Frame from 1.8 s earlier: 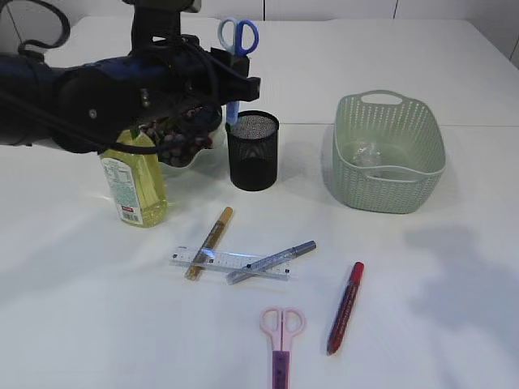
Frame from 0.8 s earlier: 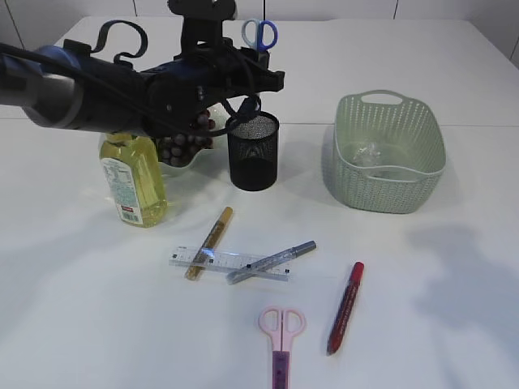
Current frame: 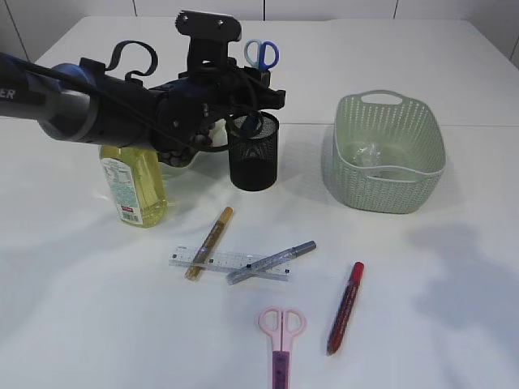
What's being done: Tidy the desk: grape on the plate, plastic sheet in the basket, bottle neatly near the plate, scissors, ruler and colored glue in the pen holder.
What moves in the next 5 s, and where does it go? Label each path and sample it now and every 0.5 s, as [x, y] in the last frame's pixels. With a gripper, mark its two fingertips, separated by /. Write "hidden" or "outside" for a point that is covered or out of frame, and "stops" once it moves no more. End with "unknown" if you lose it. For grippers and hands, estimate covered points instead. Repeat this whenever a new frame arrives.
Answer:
blue scissors: [259, 82] [259, 82] [259, 82] [258, 84] [258, 115] [252, 150] stops
robot's left gripper: [252, 76]/[264, 78] [252, 76]/[264, 78] [252, 76]/[265, 78] [251, 76]/[265, 78] [251, 76]/[265, 79] [251, 77]/[265, 80] [240, 71]/[256, 74] [203, 54]/[231, 56] [121, 104]/[154, 109] [38, 97]/[75, 105] [18, 80]/[56, 88]
robot's right gripper: outside outside outside outside outside outside outside outside outside [457, 290]/[516, 288] [380, 295]/[441, 298]

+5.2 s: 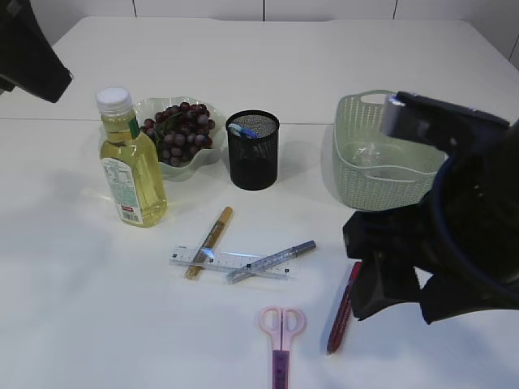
robot's left gripper: [18, 80]/[56, 88] [12, 78]/[49, 88] [12, 78]/[49, 88] [5, 75]/[41, 85] [3, 73]/[39, 85] [3, 73]/[38, 84] [2, 73]/[38, 84] outside/[34, 83] outside/[33, 83] stops
robot's right gripper: [361, 302]/[421, 305] [327, 341]/[383, 343] [286, 352]/[337, 347] [266, 344]/[314, 342] [258, 356]/[306, 355] [260, 368]/[307, 368] [252, 363]/[299, 364] [253, 360]/[299, 360] [255, 358]/[301, 358] [258, 359]/[304, 358] [260, 363]/[306, 362]

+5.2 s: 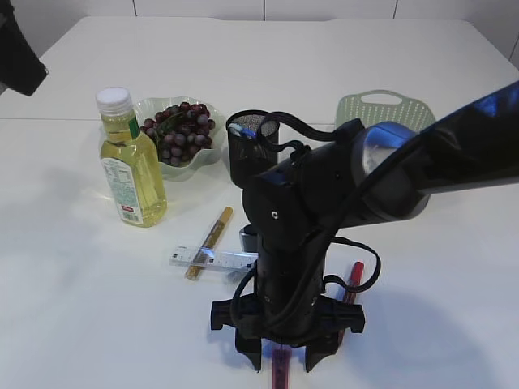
pink scissors: [281, 348] [281, 348] [281, 348] [281, 348] [281, 348] [281, 349] [281, 349] [282, 349] [283, 342] [279, 302] [266, 234]
robot's right gripper: [260, 365]/[306, 364] [254, 359]/[299, 359] [254, 359]/[299, 359] [256, 362]/[300, 362] [269, 364]/[291, 364] [272, 364]/[287, 363] [276, 368]/[291, 363] [282, 373]/[296, 367] [279, 361]/[293, 355] [274, 314]/[288, 308] [264, 242]/[277, 236]

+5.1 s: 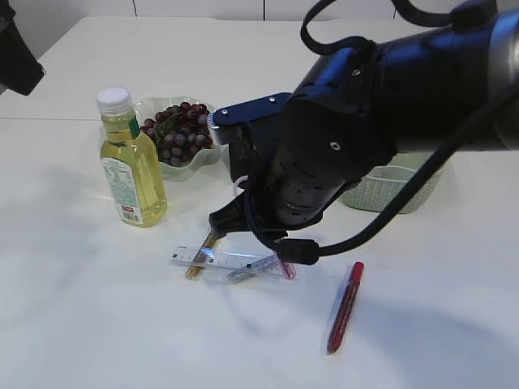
pink scissors: [264, 223] [266, 145] [268, 86] [258, 65] [252, 70] [250, 78] [249, 85] [249, 87] [248, 90] [248, 91] [250, 101]
robot's left gripper: outside/[26, 81] outside/[26, 81] outside/[26, 81] outside/[26, 81] outside/[21, 78] outside/[17, 77] outside/[16, 76] outside/[13, 75] outside/[12, 74] stops
robot's right gripper: [264, 231]/[277, 225] [269, 150]/[282, 145] [272, 75]/[284, 72] [256, 77]/[267, 75] [245, 67]/[255, 64] [247, 75]/[257, 72] [247, 88]/[256, 85] [247, 92]/[256, 88] stops

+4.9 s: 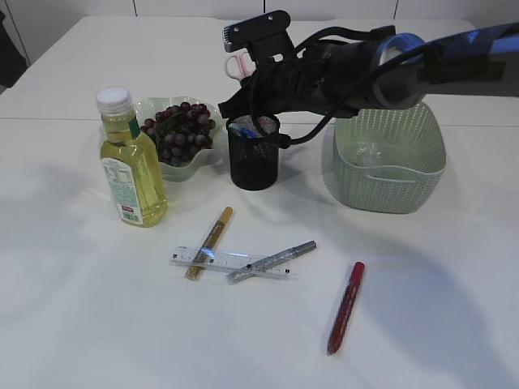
pink scissors: [249, 92] [255, 148] [255, 149] [255, 149] [255, 149] hidden hidden hidden hidden hidden hidden
robot's left gripper: outside/[9, 73] outside/[9, 73] outside/[7, 72] outside/[6, 72] outside/[1, 69] outside outside outside stops
robot's right gripper: [247, 95]/[257, 91] [249, 98]/[265, 92] [257, 85]/[274, 79] [319, 96]/[336, 85] [319, 113]/[337, 99] [281, 179]/[295, 168] [227, 221]/[243, 207] [207, 242]/[232, 209] [215, 254]/[232, 223] [202, 244]/[218, 216] [200, 247]/[217, 216]

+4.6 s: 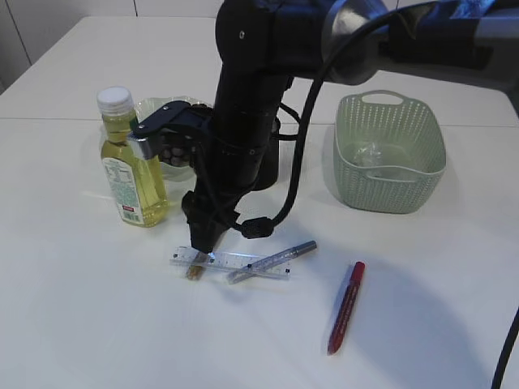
robot's right gripper: [203, 244]/[219, 216] [201, 248]/[218, 217] [212, 261]/[226, 229] [213, 260]/[227, 227] [215, 270]/[228, 237] [217, 278]/[230, 245] [217, 280]/[230, 247] [216, 279]/[229, 246] [219, 273]/[227, 251] [219, 270]/[227, 254] [218, 264]/[228, 248]

